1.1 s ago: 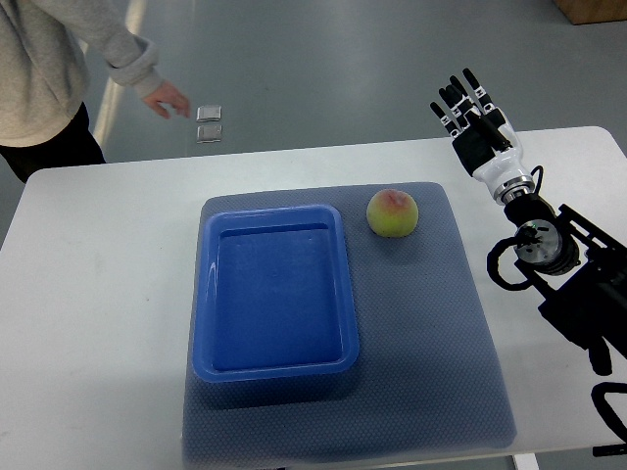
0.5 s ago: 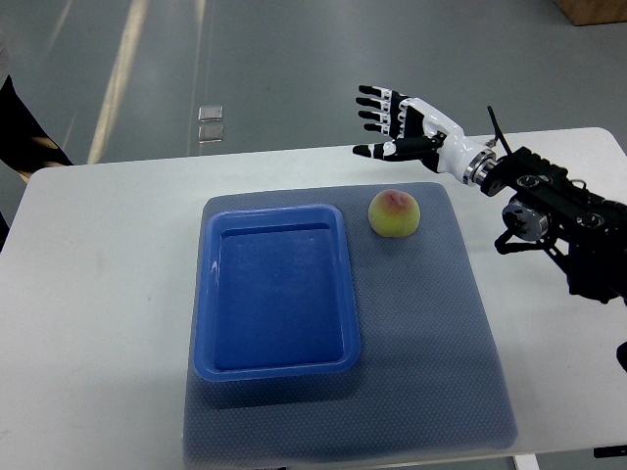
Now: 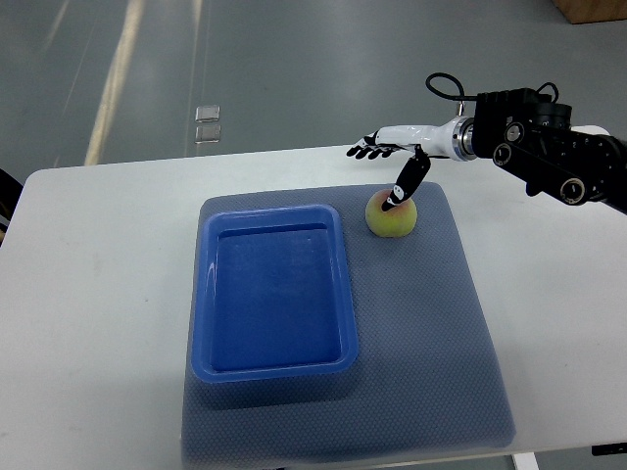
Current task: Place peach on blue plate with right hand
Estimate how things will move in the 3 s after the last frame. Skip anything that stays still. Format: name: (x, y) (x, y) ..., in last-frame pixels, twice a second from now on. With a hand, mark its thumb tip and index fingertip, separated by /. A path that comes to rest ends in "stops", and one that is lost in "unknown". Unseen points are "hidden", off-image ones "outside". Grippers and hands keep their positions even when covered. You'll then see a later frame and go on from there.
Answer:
yellow-red peach: (393, 213) (394, 216) (390, 172) (334, 191) (270, 254) (267, 266) (268, 273)
black and white robot hand: (384, 208)/(355, 156) (387, 231)/(364, 193) (386, 195)/(361, 163) (330, 215)/(304, 182) (266, 278)/(240, 246) (271, 285)/(226, 233) (282, 140)/(260, 63)

